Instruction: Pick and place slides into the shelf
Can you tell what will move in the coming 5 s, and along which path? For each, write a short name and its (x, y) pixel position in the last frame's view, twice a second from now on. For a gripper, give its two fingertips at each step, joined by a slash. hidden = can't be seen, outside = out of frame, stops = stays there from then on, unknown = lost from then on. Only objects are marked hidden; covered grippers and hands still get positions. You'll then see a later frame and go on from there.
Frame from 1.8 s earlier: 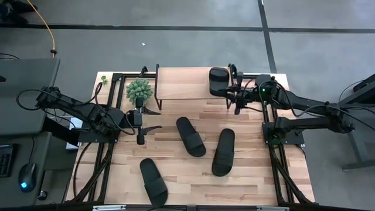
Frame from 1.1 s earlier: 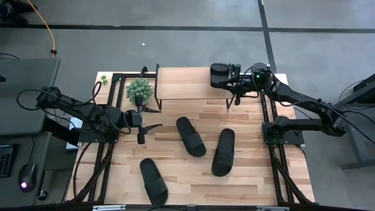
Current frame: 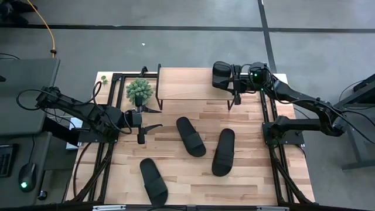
black slide sandal: (222, 75) (224, 76) (227, 78) (228, 80) (228, 81) (228, 81) (228, 81) (228, 81) (226, 81) (224, 80) (223, 80)
robot's right gripper: (220, 88)/(220, 83) (223, 90)/(224, 85) (227, 93)/(227, 88) (229, 100)/(230, 90) (231, 103)/(231, 93) (233, 93)/(237, 82) (242, 87)/(249, 77) (242, 87)/(249, 78) (238, 86)/(246, 77) (237, 85)/(244, 75) (243, 83)/(251, 75)

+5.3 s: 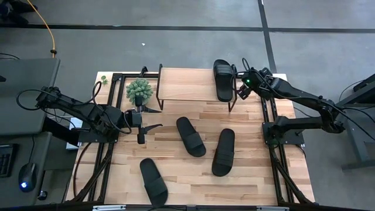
robot's right gripper: (244, 84)/(253, 76) (247, 87)/(256, 80) (233, 105)/(239, 95) (225, 130)/(225, 119) (220, 144)/(222, 133) (224, 151)/(225, 139) (228, 160)/(230, 147) (222, 166)/(224, 154) (221, 168)/(223, 156) (223, 163)/(225, 154) (225, 160)/(226, 154)

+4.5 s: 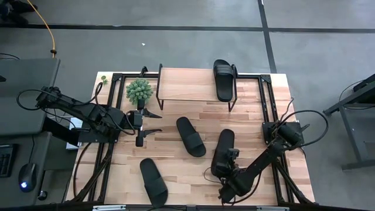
black slide sandal: (223, 154) (225, 152) (225, 150) (221, 147) (215, 142) (207, 135) (198, 138) (186, 152) (176, 152) (169, 154) (169, 152)
robot's left gripper: (162, 119)/(162, 129) (162, 119)/(162, 129) (162, 119)/(162, 129) (162, 119)/(161, 129) (162, 124)/(160, 134) (162, 129)/(159, 139) (162, 128)/(159, 139) (162, 128)/(159, 138) (161, 134)/(157, 144) stops
robot's right gripper: (223, 163)/(225, 154) (225, 160)/(226, 154) (225, 156)/(225, 156) (223, 150)/(223, 150) (222, 141)/(222, 141) (218, 132)/(218, 132) (206, 138)/(206, 138) (199, 149)/(199, 149) (189, 145)/(189, 145) (183, 145)/(183, 145) (184, 142)/(184, 142)

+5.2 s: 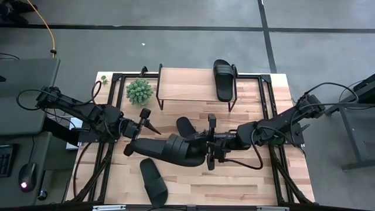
black slide sandal: (169, 151) (173, 148) (176, 146) (176, 144) (175, 142) (172, 132) (161, 117) (157, 112) (158, 113) (159, 114) (161, 112)
robot's left gripper: (161, 136)/(156, 146) (161, 135)/(156, 146) (161, 135)/(156, 145) (161, 136)/(157, 145) (159, 139)/(158, 140) (161, 132)/(161, 134) (160, 117)/(161, 120) (159, 113)/(159, 116) (156, 121)/(157, 124) (161, 125)/(161, 127) (164, 127)/(165, 129)
robot's right gripper: (184, 139)/(184, 139) (188, 139)/(188, 139) (188, 140)/(188, 140) (187, 139)/(187, 139) (187, 137)/(187, 137) (192, 128)/(193, 124) (207, 112)/(212, 105) (199, 116)/(204, 106) (193, 112)/(196, 102) (189, 115)/(193, 106) (176, 115)/(179, 105)

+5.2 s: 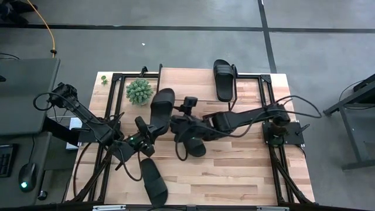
black slide sandal: (162, 112) (162, 112) (163, 112) (163, 113) (162, 114) (163, 114) (164, 112) (169, 106) (174, 97) (181, 90) (195, 88)
robot's left gripper: (164, 126)/(164, 128) (164, 126)/(165, 129) (165, 127)/(165, 129) (164, 129)/(164, 131) (163, 128)/(164, 130) (161, 124)/(162, 127) (160, 122)/(163, 129) (154, 118)/(159, 128) (146, 117)/(149, 129) (142, 111)/(144, 121) (144, 108)/(146, 117)
robot's right gripper: (171, 116)/(173, 107) (170, 115)/(172, 105) (168, 107)/(170, 99) (167, 107)/(169, 98) (168, 103)/(168, 102) (169, 103)/(169, 103) (171, 99)/(171, 99) (175, 95)/(175, 95) (181, 84)/(181, 84) (185, 80)/(185, 80) (201, 71)/(201, 71)

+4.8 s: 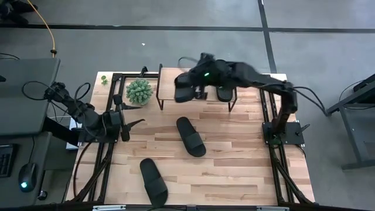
black slide sandal: (186, 87) (209, 88) (213, 89) (221, 89) (220, 91) (216, 94) (213, 91) (209, 84) (206, 81) stops
robot's right gripper: (191, 75)/(191, 75) (215, 71)/(215, 71) (216, 78)/(216, 78) (222, 78)/(222, 78) (230, 82)/(230, 82) (221, 83)/(221, 83) (219, 81)/(219, 81) (214, 74)/(214, 74) (212, 72)/(212, 72) stops

